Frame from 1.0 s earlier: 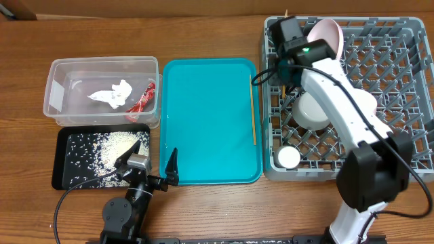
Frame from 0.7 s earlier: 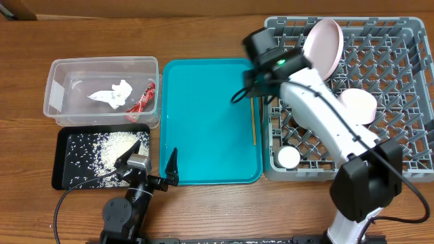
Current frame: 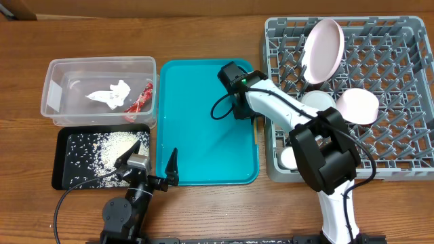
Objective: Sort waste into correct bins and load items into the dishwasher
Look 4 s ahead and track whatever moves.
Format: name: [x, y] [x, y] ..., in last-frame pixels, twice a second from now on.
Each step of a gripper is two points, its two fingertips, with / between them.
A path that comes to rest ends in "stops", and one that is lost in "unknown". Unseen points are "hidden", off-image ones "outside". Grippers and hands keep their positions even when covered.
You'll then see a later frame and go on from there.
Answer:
wooden chopstick: [255, 110] [265, 103] [276, 96] [280, 98] [275, 108] stops
teal tray: [207, 122] [204, 123] [200, 125] stops
clear plastic bin: [100, 91] [96, 91] [91, 91] stops
robot's right gripper: [253, 111]/[258, 110] [247, 119]/[247, 119] [277, 64]/[277, 64] [273, 85]/[292, 84] [287, 99]/[332, 90] [385, 148]/outside [325, 136]/[358, 141] [319, 135]/[351, 138] [319, 135]/[351, 138]

